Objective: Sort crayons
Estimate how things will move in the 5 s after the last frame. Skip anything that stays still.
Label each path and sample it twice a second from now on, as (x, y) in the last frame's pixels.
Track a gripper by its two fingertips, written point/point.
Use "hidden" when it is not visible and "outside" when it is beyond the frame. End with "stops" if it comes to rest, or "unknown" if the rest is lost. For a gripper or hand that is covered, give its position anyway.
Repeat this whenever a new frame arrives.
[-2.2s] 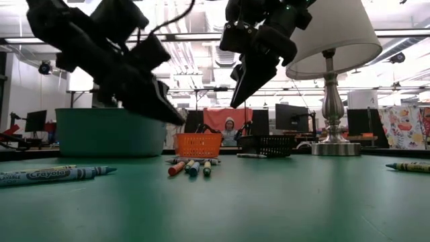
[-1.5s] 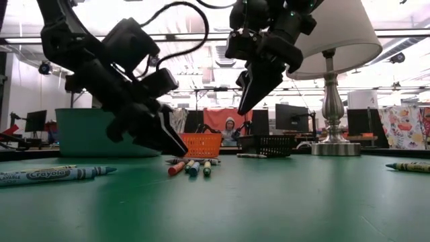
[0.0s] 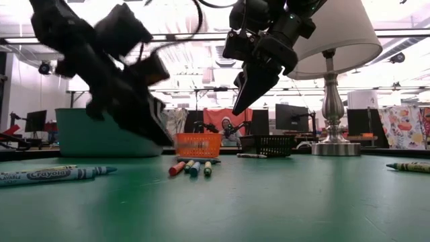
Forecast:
blue crayon: (199, 160) (199, 160) (199, 160) (199, 160) (199, 160) (199, 160) (199, 160) (199, 160) (199, 160) (198, 160) (196, 151)
robot's left gripper: (172, 145)/(172, 145) (98, 40)/(98, 40) outside outside (54, 20)/(45, 16) (108, 10)/(101, 8) (145, 24)/(141, 23) (145, 38)/(142, 39) (151, 23)/(149, 24) (151, 27)/(149, 28) (152, 30)/(150, 31)
robot's right gripper: (236, 112)/(234, 113) (236, 110)/(234, 112) (237, 111)/(235, 112) (251, 112)/(249, 114) (306, 111)/(305, 113) (354, 113)/(355, 114) (272, 112)/(274, 112) (207, 78)/(210, 80) (198, 113)/(204, 114) (189, 160)/(195, 157) (190, 165)/(191, 165)

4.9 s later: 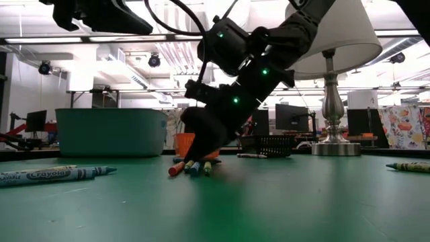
blue crayon: (197, 161) (191, 111) hidden hidden hidden hidden hidden hidden hidden hidden hidden
yellow crayon: (38, 171) (38, 171) (38, 171) (38, 171) (38, 171) (38, 171) (38, 171) (38, 171) (38, 171) (38, 171) (57, 157)
robot's left gripper: (152, 29)/(150, 31) (141, 27)/(139, 29) (133, 17)/(131, 18) (135, 22)/(134, 22) (138, 30)/(138, 29) (148, 28)/(149, 25) (133, 55)/(136, 51) (102, 104)/(105, 102) (73, 136)/(77, 137) (64, 162)/(68, 167) (71, 166)/(75, 171)
robot's right gripper: (191, 166)/(192, 165) (182, 115)/(182, 115) (191, 114)/(192, 114) (193, 123)/(193, 123) (191, 124)/(195, 124) (194, 108)/(201, 108) (228, 87)/(230, 88) (270, 79)/(269, 81) (282, 85)/(279, 88) stops

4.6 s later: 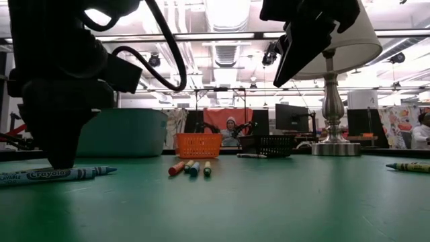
yellow crayon: (38, 171) (62, 153) (86, 135) (147, 61) (191, 14) (206, 28) (224, 54) (243, 80) hidden hidden hidden
robot's left gripper: (63, 166)/(67, 172) (73, 166)/(76, 170) (100, 152)/(100, 152) (168, 42)/(168, 42) outside outside outside outside (166, 0)/outside (168, 5)/(172, 1) (168, 10)/(173, 6)
robot's right gripper: (280, 83)/(277, 85) (280, 83)/(277, 85) (284, 88)/(280, 90) (251, 90)/(247, 91) (207, 5)/(206, 13) (198, 1)/(198, 10) (198, 5)/(198, 6) (219, 66)/(219, 67) (267, 114)/(268, 114) (262, 113)/(265, 113) (260, 112)/(264, 112)

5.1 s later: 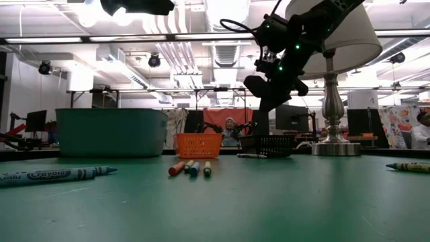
yellow-green crayon: (418, 167) (418, 167) (418, 167) (418, 167) (418, 167) (418, 167) (418, 167) (416, 168) (412, 169) (405, 169) (391, 168)
robot's left gripper: (168, 11)/(172, 7) (167, 16)/(171, 12) (169, 22)/(174, 18) (171, 11)/(175, 8) (171, 10)/(175, 8) (171, 12)/(175, 9) (171, 13)/(175, 11) (170, 14)/(174, 13) stops
robot's right gripper: (260, 112)/(264, 112) (260, 112)/(264, 112) (240, 91)/(243, 93) (260, 86)/(262, 87) (335, 90)/(337, 91) (394, 99)/(396, 100) (401, 133)/(406, 136) (407, 168)/(410, 165) (399, 177)/(401, 174) (381, 177)/(383, 177) (369, 174)/(370, 174)

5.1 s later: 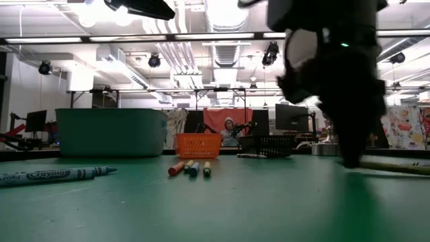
yellow-green crayon: (388, 167) (325, 139) (212, 110) (182, 75) (189, 85) (195, 94) (202, 104) (241, 119) (256, 133) hidden hidden
robot's left gripper: (170, 17)/(173, 15) (170, 17)/(173, 15) (167, 22)/(170, 21) (156, 4)/(158, 3) (156, 14)/(156, 12) (155, 21)/(155, 19) (154, 17)/(157, 15) (152, 30)/(156, 30) (152, 35)/(156, 35) (152, 39)/(157, 38) (158, 49)/(161, 45)
robot's right gripper: (354, 168)/(355, 168) (292, 137)/(293, 137) (197, 95)/(198, 96) (179, 57)/(179, 58) (184, 63)/(184, 63) (184, 65)/(185, 66) (197, 85)/(198, 85) (223, 97)/(224, 97) (264, 121)/(265, 121) (255, 123)/(258, 123) (239, 103)/(246, 102)

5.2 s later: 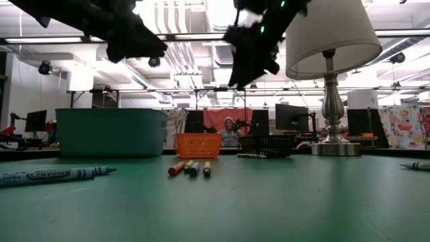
teal-blue crayon: (69, 173) (69, 173) (69, 173) (69, 173) (69, 173) (65, 173) (62, 173) (59, 173) (56, 172) stops
robot's left gripper: (163, 53)/(166, 48) (162, 52)/(164, 41) (129, 85)/(134, 78) (112, 140)/(117, 147) (113, 150)/(119, 163) (106, 154)/(111, 167) (102, 152)/(106, 167) (97, 156)/(99, 169) (99, 154)/(99, 160) (126, 84)/(126, 84) (102, 94)/(102, 94)
robot's right gripper: (230, 88)/(237, 90) (257, 69)/(258, 75) (305, 64)/(302, 71) (362, 58)/(351, 64) (359, 46)/(348, 52) (358, 45)/(346, 52) (357, 44)/(346, 51) (354, 40)/(344, 48) (352, 36)/(342, 45) (347, 26)/(336, 37) (342, 15)/(330, 27)

